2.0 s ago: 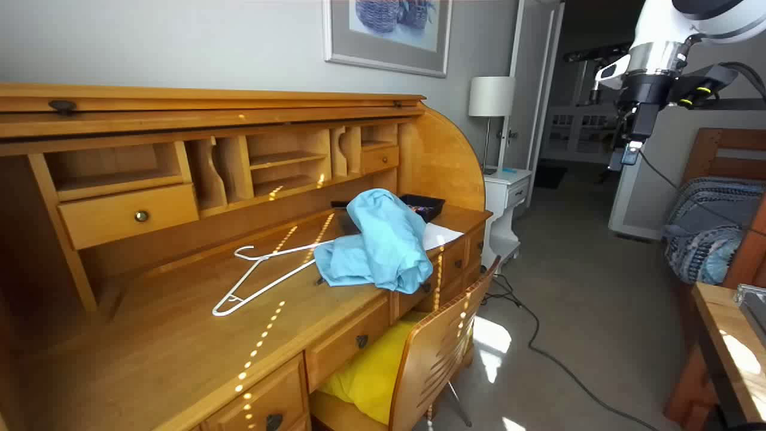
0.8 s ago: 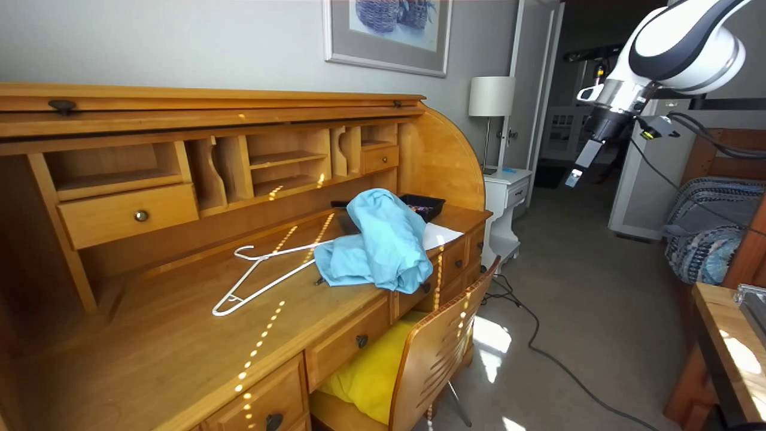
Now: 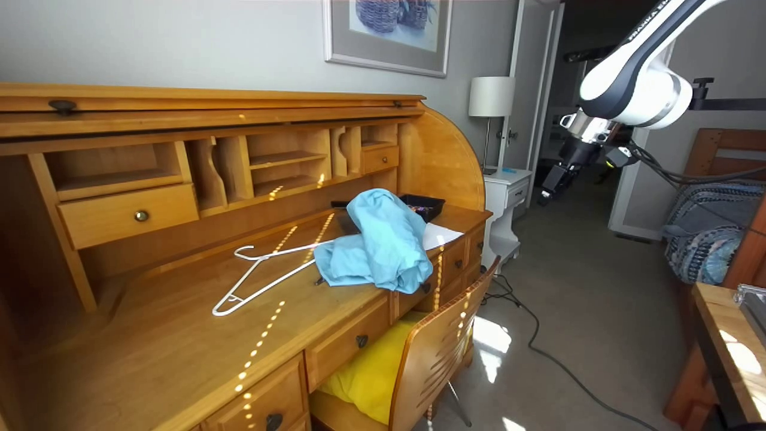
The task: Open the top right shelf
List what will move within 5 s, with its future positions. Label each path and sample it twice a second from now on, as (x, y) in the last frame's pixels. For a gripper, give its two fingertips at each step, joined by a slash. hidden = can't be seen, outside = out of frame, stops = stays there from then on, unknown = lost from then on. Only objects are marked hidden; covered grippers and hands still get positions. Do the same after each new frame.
gripper: (554, 200)/(542, 205) (539, 217)/(522, 222) (515, 238)/(496, 245) (515, 248)/(499, 257) (506, 247)/(490, 256) (492, 252)/(477, 262) (483, 259)/(468, 268) (477, 258)/(462, 268) (468, 264)/(460, 269) (465, 266)/(460, 270) (475, 273)/(470, 276)

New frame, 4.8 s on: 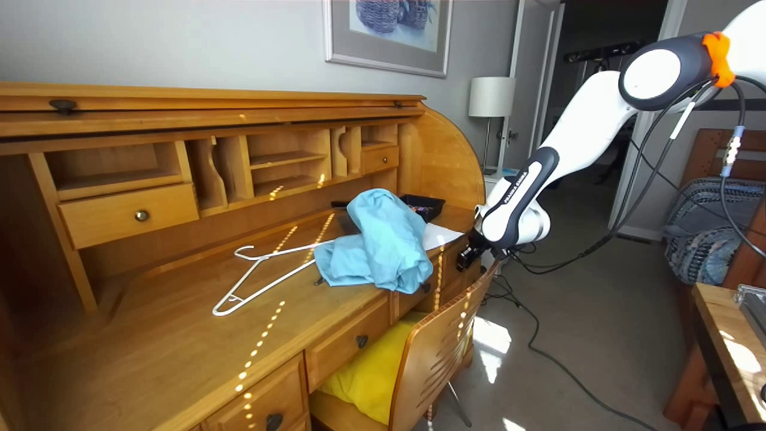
gripper: (466, 267)/(461, 270) (490, 281)/(483, 285) (495, 276)/(480, 285) (487, 267)/(473, 278) (481, 261)/(468, 272) (481, 260)/(468, 271) (475, 261)/(462, 272) (465, 265)/(458, 272) stops

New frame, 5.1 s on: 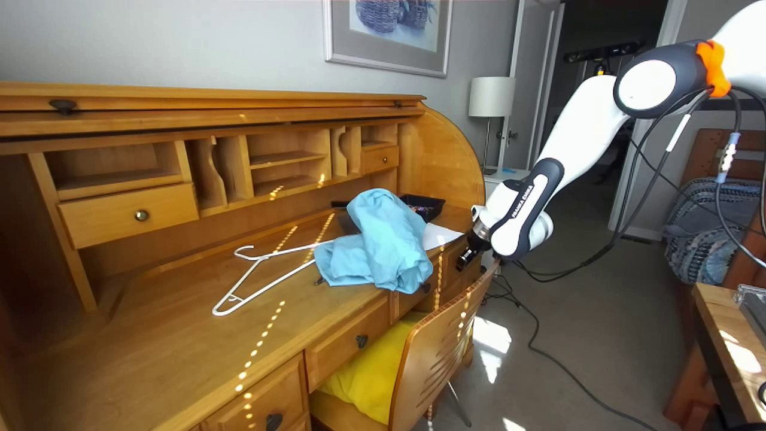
wooden desk drawer with dark knobs: (456, 259) (459, 259) (461, 260) (463, 260) (466, 261) (468, 261) (471, 261) (474, 261) (477, 262) stops
gripper: (465, 265)/(460, 270) (469, 267)/(465, 271) (474, 268)/(470, 273) (480, 270)/(475, 275) (485, 272)/(480, 277) (490, 274)/(485, 279) (495, 276)/(490, 281) (500, 278)/(495, 283) (505, 280)/(501, 285) (508, 281)/(503, 287) (560, 327)/(551, 343)

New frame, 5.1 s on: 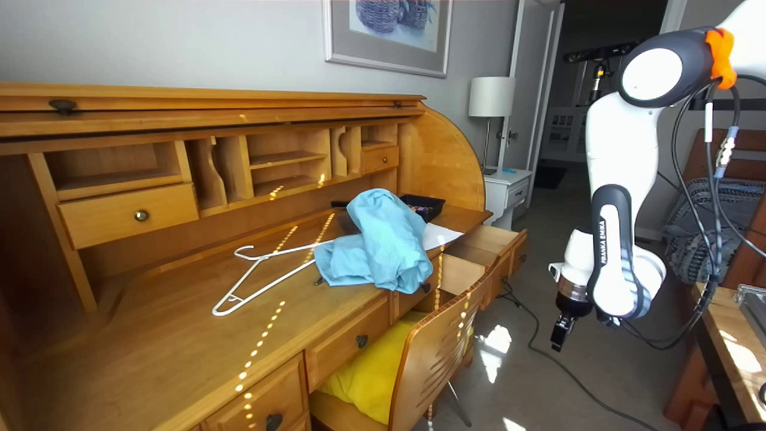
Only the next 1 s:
gripper: (567, 330)/(557, 348) (576, 313)/(565, 330) (599, 283)/(586, 298)

